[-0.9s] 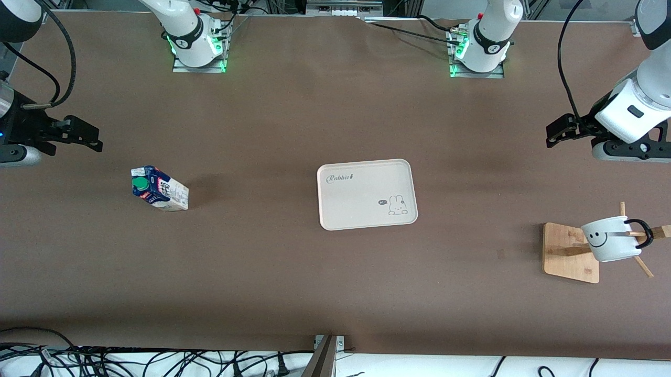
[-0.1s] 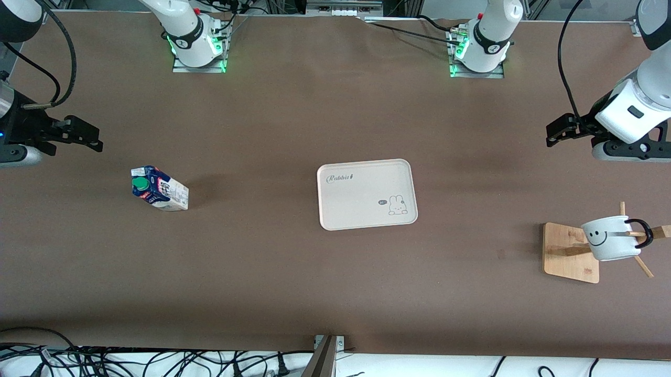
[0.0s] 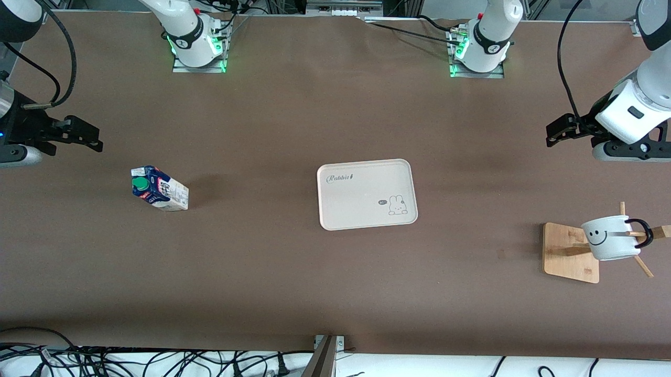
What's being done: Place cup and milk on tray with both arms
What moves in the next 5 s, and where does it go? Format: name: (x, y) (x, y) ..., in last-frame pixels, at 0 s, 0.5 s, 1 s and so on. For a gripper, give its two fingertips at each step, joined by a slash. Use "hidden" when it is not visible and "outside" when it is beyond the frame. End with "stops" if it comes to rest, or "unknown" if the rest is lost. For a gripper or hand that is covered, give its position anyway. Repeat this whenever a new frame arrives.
blue and white milk carton: (159, 188) (159, 188) (159, 188) (159, 188) (159, 188) (159, 190) (169, 191) (223, 187) (297, 181) (331, 178) (334, 179)
robot's left gripper: (549, 143)/(590, 144) (548, 144)/(589, 144) (550, 156)/(592, 158) (569, 169)/(614, 180) (578, 189)/(619, 205) (578, 194)/(617, 215) (567, 199)/(605, 222) (565, 196)/(607, 213) (564, 193)/(605, 197) (561, 201)/(595, 198) (571, 220)/(602, 216)
robot's right gripper: (56, 151)/(99, 148) (55, 165)/(98, 163) (70, 168)/(111, 166) (111, 184)/(145, 183) (126, 180)/(156, 179) (132, 179)/(150, 179) (132, 180)/(149, 180) (193, 172)/(212, 171) (293, 160)/(310, 160) (320, 158)/(337, 157) (321, 163)/(338, 162)

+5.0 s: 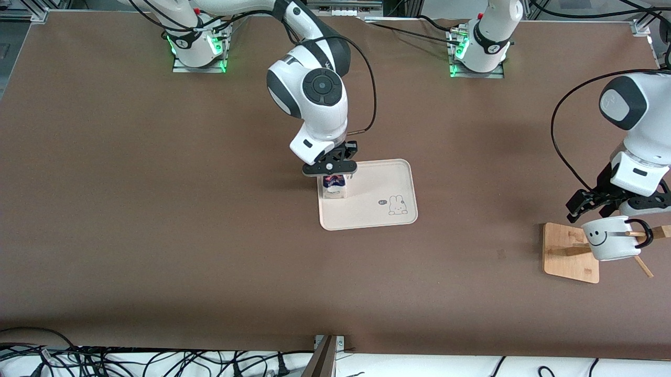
white smiley mug: (614, 239) (614, 239) (614, 239) (617, 243) (607, 244) (580, 234) (546, 197) (498, 171) hidden hidden hidden
robot's left gripper: (571, 220)/(601, 216) (574, 227)/(604, 222) (580, 231)/(598, 229) (588, 233)/(592, 232) (583, 234)/(586, 233) (551, 220)/(554, 220) (531, 171)/(534, 171) (494, 143)/(497, 144) (438, 139)/(441, 140) (397, 164)/(400, 164) (381, 175)/(383, 174)
robot's right gripper: (321, 163)/(338, 163) (319, 165)/(336, 164) (307, 170)/(340, 169) (240, 180)/(276, 184) (127, 160)/(165, 162) (87, 125)/(126, 127) (75, 124)/(116, 124) (73, 125)/(114, 125) (68, 125)/(111, 125) (68, 138)/(111, 138) (64, 140)/(108, 140)

